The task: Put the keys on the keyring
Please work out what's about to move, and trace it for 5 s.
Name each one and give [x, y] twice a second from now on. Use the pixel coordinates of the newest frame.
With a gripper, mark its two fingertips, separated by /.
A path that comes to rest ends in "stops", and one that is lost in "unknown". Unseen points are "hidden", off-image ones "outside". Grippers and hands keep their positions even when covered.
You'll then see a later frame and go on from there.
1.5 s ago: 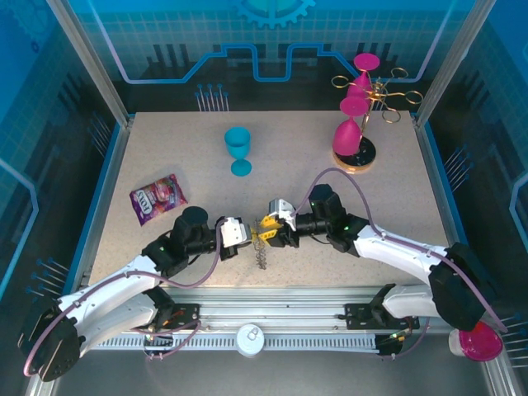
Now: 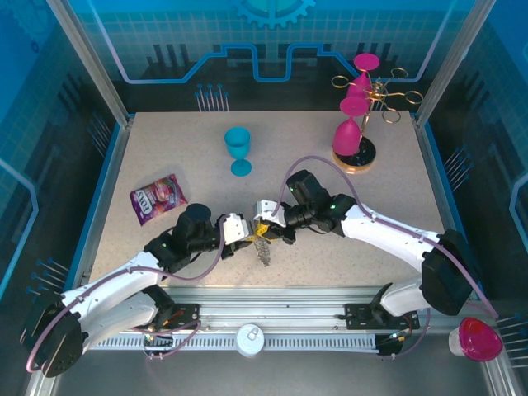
robot's right gripper: [258, 233]/[258, 232] [260, 241]/[260, 235] [258, 238]/[258, 233] [262, 238]/[262, 230] [259, 236]/[259, 229] [256, 234]/[256, 233] [259, 233]/[259, 232] [261, 239]/[261, 229] [265, 234]/[266, 224] stops

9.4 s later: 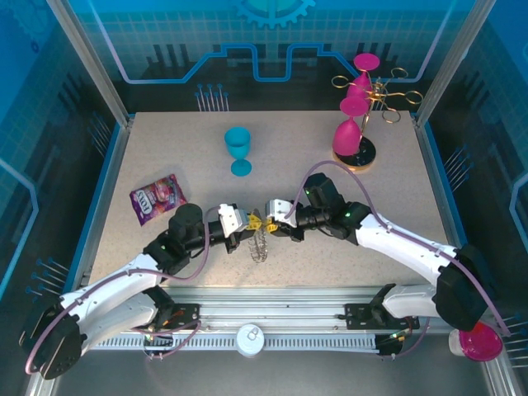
robot's right gripper: [266, 228]/[266, 226] [275, 229]/[275, 214] [268, 232]/[268, 223] [268, 230]/[267, 230] [269, 229]/[269, 228] [268, 232]/[268, 231] [271, 234]/[271, 225] [269, 230]/[269, 223] [270, 231]/[270, 224] stops

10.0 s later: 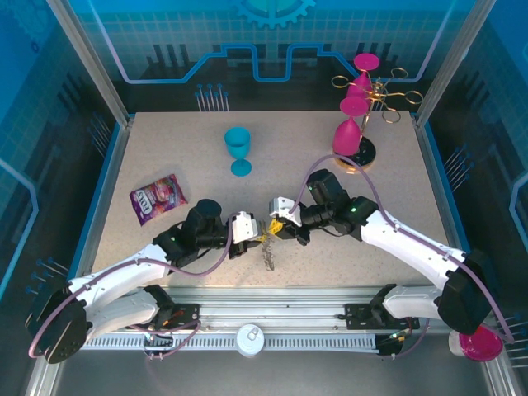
metal disc with keyrings: [266, 245] [264, 242] [263, 240] [267, 242] [268, 241] [266, 241] [267, 243] [274, 240] [272, 237] [216, 207] [228, 228]
key with yellow tag: [270, 231] [268, 236] [270, 233] [273, 231] [274, 230] [272, 229] [273, 230] hidden hidden hidden [255, 239]
robot's left gripper: [266, 236]/[266, 236] [265, 233]/[265, 233] [266, 231]/[266, 231] [266, 230]/[266, 230] [266, 230]/[266, 231] [265, 231]/[265, 232] [266, 232]/[266, 233] [262, 220]/[267, 240] [251, 204]/[262, 227] [195, 174]/[220, 182] [169, 174]/[196, 174]
robot's right gripper: [271, 232]/[271, 231] [278, 242]/[279, 232] [269, 241]/[270, 229] [271, 234]/[272, 230] [275, 229]/[275, 228] [273, 226]/[273, 226] [273, 229]/[273, 229] [276, 225]/[276, 224] [274, 221]/[274, 220] [224, 196]/[224, 195] [252, 233]/[252, 233]

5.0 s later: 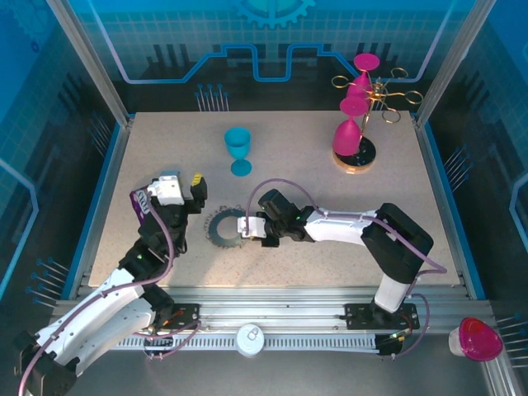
metal disc with keyrings: [228, 228] [243, 231] [247, 232] [248, 232] [248, 232] [248, 232] [247, 232] [247, 232] [247, 232] [256, 230] [270, 223]
key with yellow tag: [255, 239] hidden [276, 238] [276, 238] hidden hidden hidden hidden hidden hidden hidden
robot's left gripper: [169, 175]/[196, 173] [172, 177]/[198, 175] [175, 177]/[201, 176] [191, 185]/[216, 187] [198, 190]/[222, 192] [199, 190]/[223, 192] [198, 190]/[222, 192] [197, 190]/[221, 193] [197, 190]/[221, 193] [197, 190]/[221, 194] [206, 190]/[226, 196]
robot's right gripper: [253, 234]/[252, 233] [276, 239]/[276, 238] [293, 237]/[292, 227] [277, 224]/[280, 222] [270, 241]/[274, 241] [268, 243]/[271, 243] [267, 245]/[269, 245] [265, 245]/[267, 246] [264, 244]/[265, 244] [275, 231]/[276, 231] [280, 218]/[280, 218]

